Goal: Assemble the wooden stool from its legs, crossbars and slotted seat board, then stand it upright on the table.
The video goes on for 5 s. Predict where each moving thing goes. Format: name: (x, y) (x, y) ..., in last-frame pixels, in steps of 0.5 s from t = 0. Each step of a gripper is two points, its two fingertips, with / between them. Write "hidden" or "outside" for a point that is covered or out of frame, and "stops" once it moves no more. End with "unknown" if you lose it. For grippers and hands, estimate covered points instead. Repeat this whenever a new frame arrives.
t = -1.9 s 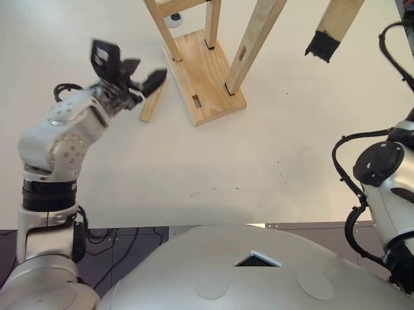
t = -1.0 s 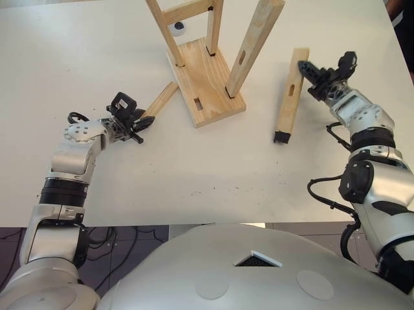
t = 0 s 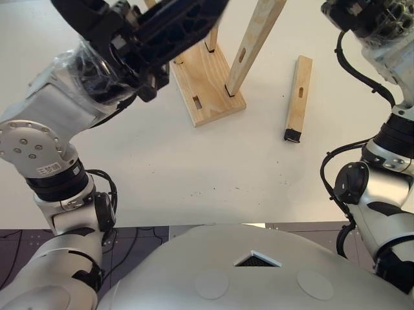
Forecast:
short wooden crossbar: hidden hidden (279, 29) (262, 15) (304, 14) (310, 40) (316, 66) (320, 73) (304, 86) (301, 91) (307, 91)
wooden leg with black taped end: (299, 98) (299, 98) (299, 98) (299, 98) (299, 98) (299, 98) (299, 98) (299, 98) (285, 111) (282, 114) (282, 114)
left gripper: (206, 0)/(230, 0) (225, 29)/(244, 36) (245, 57)/(257, 73) (239, 27)/(252, 39) (169, 0)/(193, 0) (150, 26)/(169, 27) (131, 53)/(145, 53) (128, 58)/(141, 58) (128, 60)/(140, 60) (128, 61)/(139, 61) (127, 58)/(139, 57)
right gripper: (307, 0)/(333, 0) (305, 0)/(330, 0) (303, 0)/(327, 0) (298, 0)/(310, 0) (323, 0)/(333, 0) (317, 26)/(326, 22) (311, 53)/(318, 43) (313, 60)/(320, 50) (296, 76)/(301, 65) (292, 86)/(296, 73) (303, 84)/(307, 72)

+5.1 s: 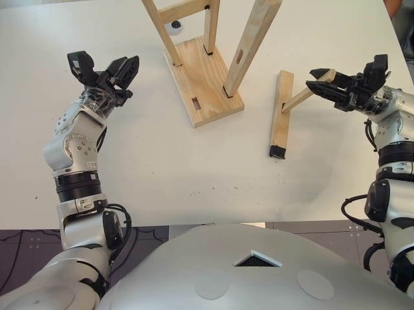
short wooden crossbar: (309, 91) (289, 100) (289, 75) (290, 79) (291, 84) (292, 85) (292, 83) (284, 87) (281, 85) (280, 89) (278, 90)
wooden leg with black taped end: (282, 114) (257, 110) (257, 110) (259, 110) (261, 109) (261, 109) (261, 109) (256, 110) stops
left gripper: (127, 57)/(138, 56) (127, 55)/(138, 54) (126, 57)/(139, 56) (132, 67)/(144, 65) (137, 77)/(150, 74) (140, 80)/(153, 77) (142, 79)/(155, 76) (143, 79)/(156, 76) (144, 81)/(156, 79) stops
right gripper: (306, 83)/(310, 72) (290, 102)/(293, 90) (290, 77)/(292, 64) (291, 81)/(292, 68) (291, 85)/(292, 73) (292, 86)/(292, 74) (292, 84)/(292, 72) (284, 88)/(285, 77) (281, 85)/(282, 74) (280, 89)/(280, 78) (278, 92)/(278, 80)

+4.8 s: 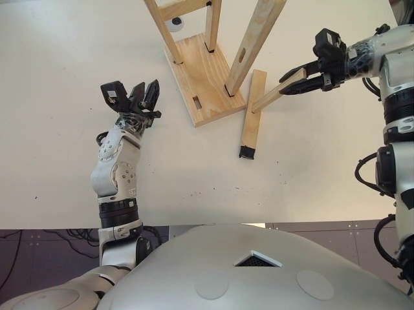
short wooden crossbar: (279, 91) (280, 88) (286, 86) (281, 88) (290, 91) (296, 92) (291, 89) (288, 89) (282, 90) (282, 89) (287, 89)
wooden leg with black taped end: (253, 114) (256, 111) (264, 112) (263, 115) (273, 114) (279, 114) (276, 113) stops
left gripper: (144, 82)/(157, 79) (146, 82)/(159, 79) (147, 90)/(159, 84) (143, 97)/(154, 91) (145, 98)/(156, 92) (147, 97)/(158, 92) (150, 93)/(161, 88) (149, 92)/(161, 88) (146, 90)/(159, 86) (144, 89)/(157, 84) (141, 89)/(154, 85)
right gripper: (279, 92)/(279, 81) (280, 92)/(280, 79) (288, 89)/(286, 77) (282, 92)/(280, 79) (291, 94)/(289, 82) (297, 96)/(294, 84) (291, 95)/(288, 83) (287, 95)/(284, 83) (275, 101)/(273, 88) (275, 82)/(276, 70) (287, 44)/(292, 35)

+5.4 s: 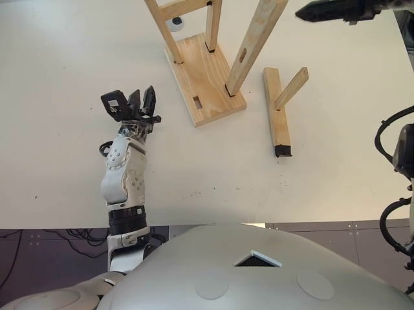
short wooden crossbar: (292, 88) (292, 88) (292, 88) (296, 83) hidden hidden hidden hidden hidden (199, 7) (206, 37)
wooden leg with black taped end: (277, 111) (277, 111) (277, 111) (283, 105) (311, 41) (317, 2) (291, 3) (267, 8) (228, 6) (167, 35) (164, 50)
left gripper: (139, 89)/(152, 85) (117, 85)/(131, 82) (112, 72)/(127, 70) (112, 61)/(128, 58) (109, 23)/(126, 21) (136, 0)/(163, 0) (167, 0)/(201, 0) (172, 0)/(199, 0) (116, 0)/(142, 0) (124, 0)/(150, 0) (151, 12)/(167, 23)
right gripper: (296, 14)/(305, 7) (295, 83)/(310, 76) (271, 138)/(292, 129) (279, 129)/(299, 122) (305, 50)/(328, 47) (305, 1)/(323, 0) (295, 14)/(309, 0) (289, 44)/(297, 9) (272, 50)/(268, 13) (279, 57)/(292, 30) (270, 65)/(285, 43)

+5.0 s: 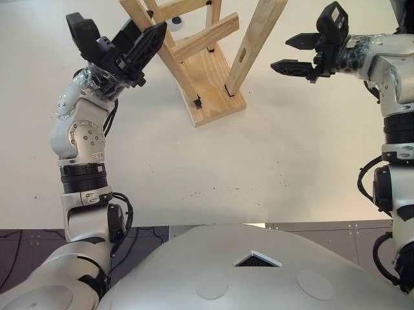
short wooden crossbar: (206, 37) (208, 45) (211, 50) (215, 54) (218, 56) (221, 57) (223, 58) stops
wooden leg with black taped end: (164, 50) (165, 53) (167, 55) (171, 59) (174, 60) (177, 61) (179, 61) (179, 61) (179, 61) (180, 60) (182, 59)
left gripper: (151, 12)/(167, 23) (155, 19)/(171, 31) (160, 24)/(176, 38) (166, 28)/(183, 46) (171, 32)/(187, 51) (174, 34)/(190, 55) (177, 36)/(193, 58) (177, 35)/(192, 55) (177, 34)/(192, 54) (179, 34)/(194, 54) (181, 35)/(196, 54)
right gripper: (270, 65)/(285, 43) (270, 60)/(286, 38) (267, 54)/(283, 32) (264, 30)/(278, 12) outside outside outside (208, 56)/(213, 51) (208, 61)/(213, 56) (218, 53)/(223, 49) (227, 21)/(232, 17)

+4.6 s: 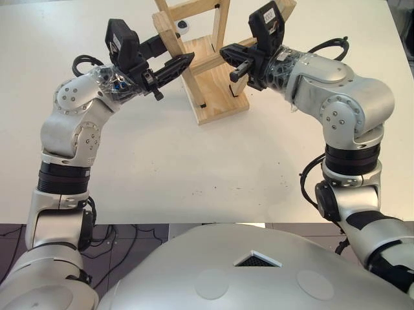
wooden leg with black taped end: (180, 59) (182, 59) (182, 59) (183, 56) (184, 56) (184, 57) (185, 57) (185, 57) (185, 56) (185, 54) (177, 45)
wooden stool seat with three attached legs: (217, 56) (218, 56) (219, 56) (219, 53) (219, 52) (220, 53) (220, 53) (220, 53) (224, 52) (226, 51) (237, 33)
right gripper: (220, 51)/(225, 47) (228, 14)/(234, 9) (233, 36)/(239, 32) outside (285, 0)/(291, 0) (247, 0)/(253, 0) (217, 48)/(222, 44) outside (274, 26)/(278, 20) (273, 36)/(277, 30) (260, 49)/(264, 43)

